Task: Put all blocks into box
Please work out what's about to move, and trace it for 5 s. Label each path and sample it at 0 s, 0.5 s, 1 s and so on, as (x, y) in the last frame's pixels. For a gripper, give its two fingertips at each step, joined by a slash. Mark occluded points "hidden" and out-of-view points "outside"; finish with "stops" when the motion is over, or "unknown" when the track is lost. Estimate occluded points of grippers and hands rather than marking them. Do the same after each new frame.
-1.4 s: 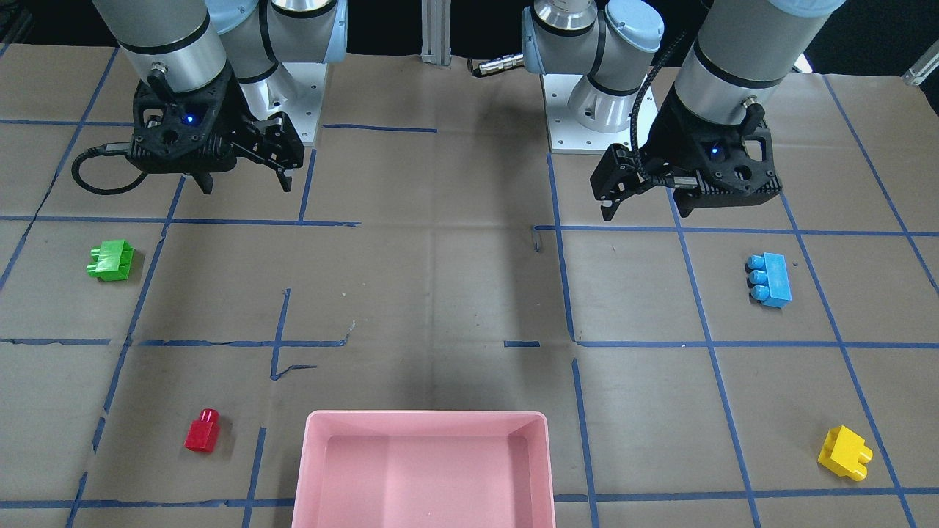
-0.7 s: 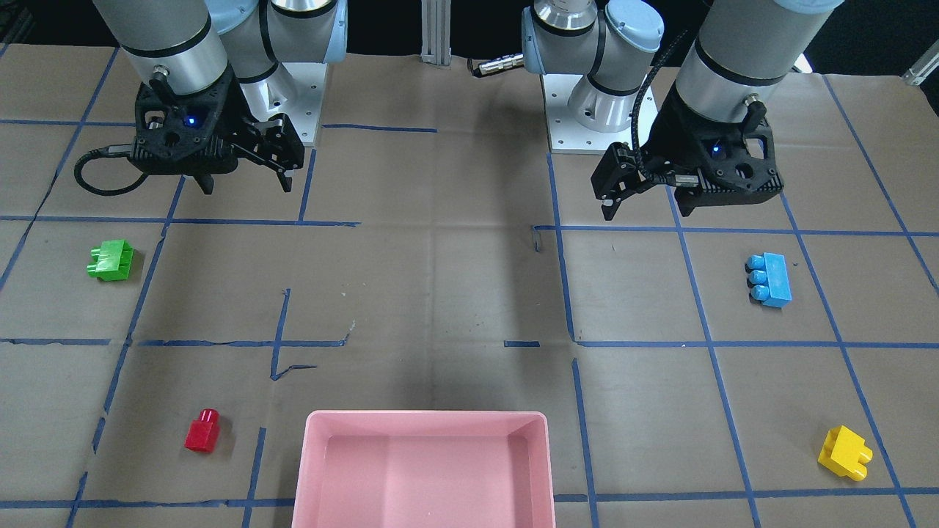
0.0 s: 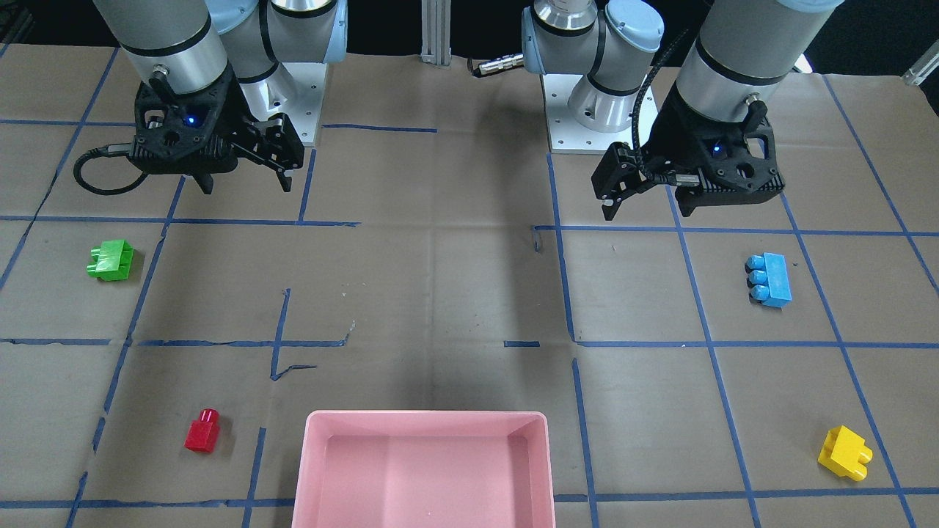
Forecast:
blue block: (769, 279) (769, 279) (769, 279) (769, 279) (769, 279) (769, 279) (769, 279) (770, 281) (771, 282) (772, 283) (796, 283)
robot's left gripper: (679, 213)/(610, 216) (755, 224)/(686, 221) (880, 218)/(814, 206) (916, 205)/(856, 190) (879, 235)/(823, 223) (832, 264)/(782, 255) (809, 282)/(764, 273) (795, 291)/(751, 282) (790, 291)/(748, 282) (781, 291)/(752, 285) (803, 293)/(772, 287)
robot's right gripper: (287, 189)/(216, 190) (283, 190)/(211, 192) (197, 201)/(120, 207) (87, 202)/(9, 208) (79, 220)/(16, 218) (103, 233)/(47, 229) (124, 251)/(72, 247) (134, 257)/(84, 253) (131, 255)/(81, 251) (135, 256)/(86, 253) (137, 256)/(88, 254)

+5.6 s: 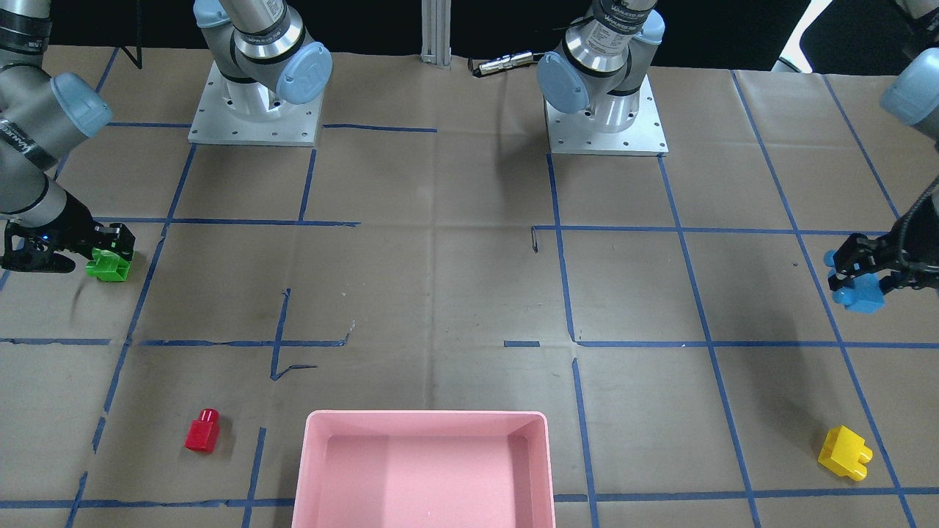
green block: (109, 264) (72, 254) (35, 245) (21, 254) (69, 304) (125, 333) (182, 363) (254, 402) (339, 448) (411, 487) (412, 484)
blue block: (855, 283) (752, 351) (649, 420) (544, 475) (464, 490) (475, 497) (486, 504) stops
robot's left gripper: (878, 305)/(841, 297) (851, 375)/(810, 372) (729, 454)/(684, 459) (554, 485)/(508, 497) (488, 500)/(446, 509) (508, 512)/(454, 524) (597, 489)/(524, 508) (767, 475)/(696, 485) (919, 445)/(849, 434) outside/(930, 373) outside/(901, 387)
robot's right gripper: (127, 255)/(93, 254) (101, 247)/(64, 245) (57, 228)/(16, 225) (41, 244)/outside (106, 297)/(58, 293) (165, 316)/(120, 312) (203, 336)/(157, 334) (297, 401)/(251, 398) (404, 460)/(359, 456) (427, 468)/(359, 465) (355, 442)/(281, 444)

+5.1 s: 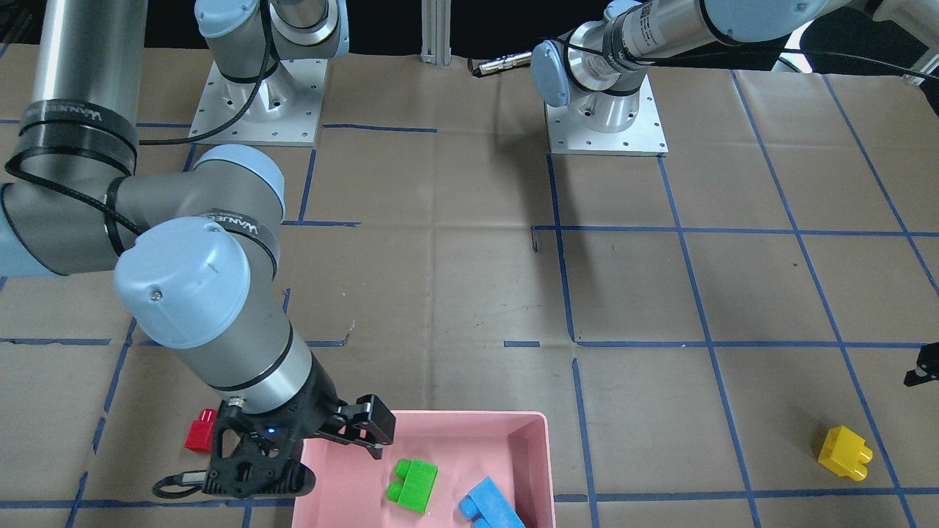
red block: (202, 431) (202, 431) (202, 431) (202, 431) (202, 431) (201, 432) (198, 433) (177, 408) (178, 389) (183, 371) (194, 356)
yellow block: (845, 453) (845, 453) (845, 453) (844, 453) (843, 453) (868, 461) (913, 474) (858, 508) (733, 515) (597, 516) (478, 518)
robot's left gripper: outside/(889, 396) (911, 464)/(849, 429) (869, 472)/(815, 439) (863, 463)/(812, 431) (860, 461)/(816, 435) (871, 463)/(835, 442) (938, 484)/(893, 459) (903, 513)/(852, 490) (710, 516)/(662, 510) (546, 493)/(501, 499) (507, 499)/(463, 507)
robot's right gripper: (319, 428)/(244, 430) (203, 406)/(126, 403) (210, 423)/(143, 418) (235, 429)/(174, 425) (235, 434)/(176, 430) (226, 440)/(177, 436) (213, 438)/(192, 436) (195, 417)/(171, 415) (171, 382)/(144, 380) (195, 370)/(167, 369) (212, 361)/(185, 360)

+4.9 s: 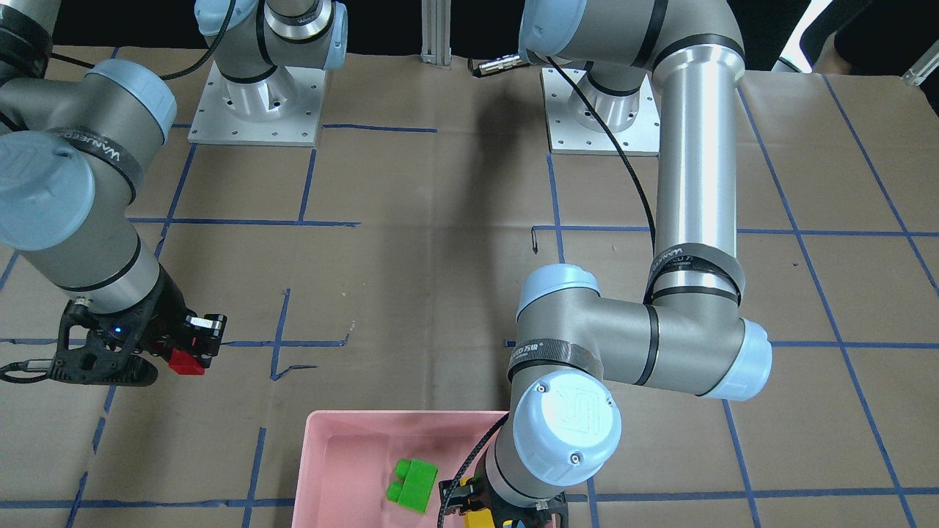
red block: (188, 356) (239, 352) (300, 352) (357, 367) (399, 421) (434, 465) (447, 475) (453, 467) (458, 456) stops
robot's left gripper: (508, 499)/(465, 506) (521, 490)/(454, 506) (586, 421)/(514, 428) (655, 305)/(583, 305) (664, 225)/(593, 224) (665, 210)/(593, 208) (667, 211)/(596, 207) stops
robot's right gripper: (208, 361)/(181, 360) (254, 358)/(228, 355) (310, 355)/(286, 350) (375, 366)/(351, 360) (415, 432)/(390, 427) (449, 467)/(424, 462) (458, 478)/(408, 470) (462, 476)/(396, 464) (443, 447)/(374, 435) (388, 312)/(316, 304) (315, 201)/(246, 195)

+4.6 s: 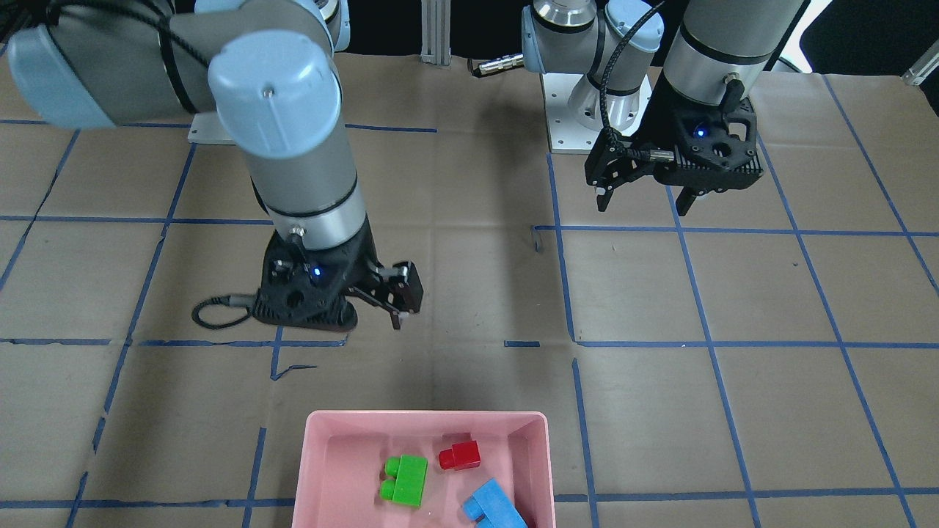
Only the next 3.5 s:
robot's right gripper: (374, 283)/(302, 275) (304, 188)/(235, 181) (278, 122)/(208, 115) (259, 122)/(183, 114) (268, 138)/(195, 129) (272, 149)/(200, 141) stops

